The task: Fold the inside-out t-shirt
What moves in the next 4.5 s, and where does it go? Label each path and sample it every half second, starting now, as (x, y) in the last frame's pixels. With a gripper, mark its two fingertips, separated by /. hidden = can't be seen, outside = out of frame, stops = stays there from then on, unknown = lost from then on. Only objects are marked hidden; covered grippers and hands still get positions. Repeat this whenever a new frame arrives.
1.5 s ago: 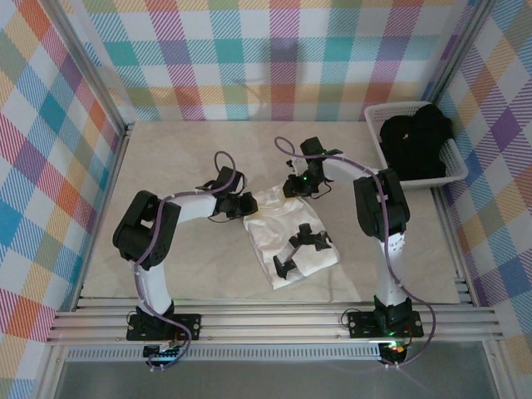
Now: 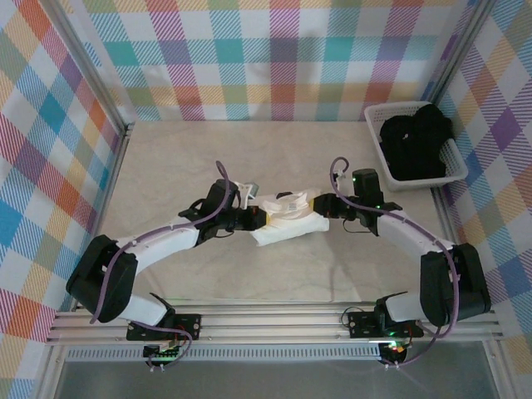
white t-shirt: (289, 217) (288, 211) (288, 204) (288, 204) (291, 203) (236, 187) (177, 170) (150, 162) stops
robot's left gripper: (266, 218)/(267, 218) (258, 194)/(263, 194) (234, 197)/(257, 191) (252, 207)/(273, 201) (271, 204)/(276, 203) (226, 178)/(228, 178) (146, 151)/(147, 152) (115, 144)/(140, 150) (139, 195)/(167, 182) (158, 202)/(185, 195)
robot's right gripper: (312, 204)/(313, 204) (306, 185)/(310, 186) (311, 176)/(327, 177) (308, 201)/(320, 203) (307, 202)/(318, 204) (314, 187)/(330, 188) (314, 187)/(330, 187) (318, 189)/(337, 189) (343, 194)/(373, 194) (345, 197)/(373, 195)

